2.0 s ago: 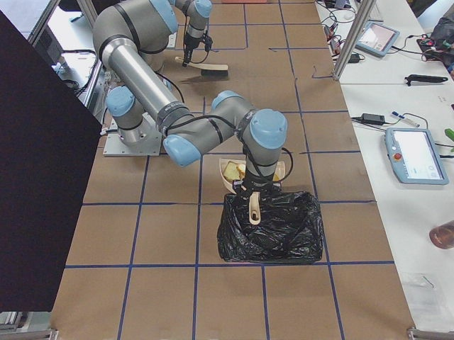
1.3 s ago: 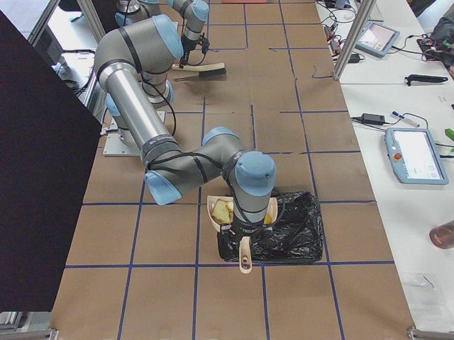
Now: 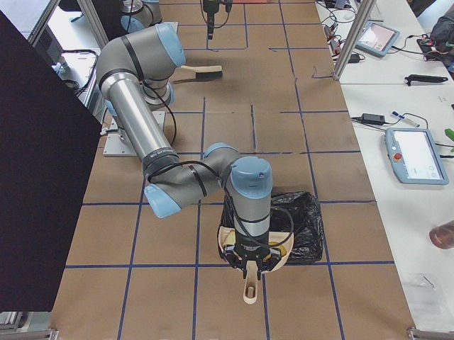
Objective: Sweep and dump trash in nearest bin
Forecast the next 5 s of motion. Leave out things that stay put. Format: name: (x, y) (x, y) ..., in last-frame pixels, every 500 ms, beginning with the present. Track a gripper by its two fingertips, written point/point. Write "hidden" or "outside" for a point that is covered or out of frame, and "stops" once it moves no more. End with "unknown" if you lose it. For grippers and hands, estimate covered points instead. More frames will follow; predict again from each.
beige dustpan: (255, 252) (260, 249) (265, 247) (266, 246) (267, 246) (271, 240) (273, 237) (274, 235) (274, 233) (274, 227) (274, 220)
large pale bread piece: (231, 239) (235, 238) (240, 237) (243, 237) (245, 236) (250, 224) (252, 217) stops
small square bread piece: hidden hidden (255, 239) (257, 237) (258, 235) hidden hidden hidden hidden hidden (273, 239)
round yellow-orange food item: (275, 250) (278, 245) (281, 241) (280, 240) (279, 239) (278, 222) (278, 214) stops
robot's left gripper: (210, 31)/(210, 40) (224, 5)/(224, 14) outside outside outside outside outside stops
robot's right gripper: (246, 277)/(258, 279) (253, 276)/(265, 277) (261, 266)/(273, 266) (270, 258)/(283, 258) (267, 258)/(280, 260) (273, 245)/(286, 246) (275, 243)/(288, 244) (274, 240)/(286, 242) (274, 236)/(286, 237) (276, 233)/(289, 233) (276, 221)/(289, 221)

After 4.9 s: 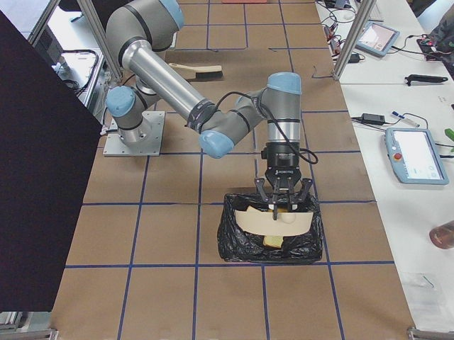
beige dustpan: (274, 222) (275, 214) (277, 200) (284, 170) (287, 145) (287, 125) (287, 105) (285, 89) (282, 80) (278, 77) (274, 74)
robot's right gripper: (276, 223)/(289, 223) (276, 218)/(289, 218) (272, 200)/(285, 200) (267, 173)/(278, 173) (258, 155)/(267, 158) (250, 131)/(256, 135) (256, 107)/(261, 111) (258, 89)/(261, 94) (258, 76)/(261, 80) (256, 67)/(258, 71) (252, 64)/(254, 68)

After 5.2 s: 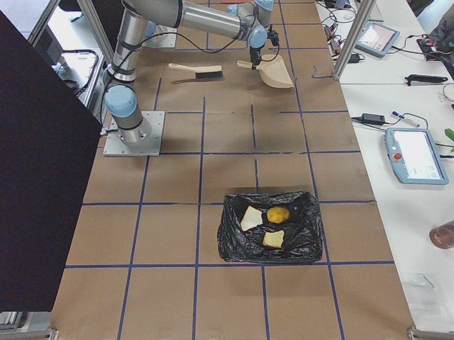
robot's right gripper: (252, 65)/(253, 69) (253, 65)/(254, 69) (253, 65)/(254, 69) (254, 63)/(257, 72) (256, 59)/(259, 70) (252, 59)/(256, 71) (241, 63)/(245, 76) (228, 56)/(231, 70) (235, 51)/(237, 65) (239, 51)/(242, 65) (243, 51)/(246, 65)

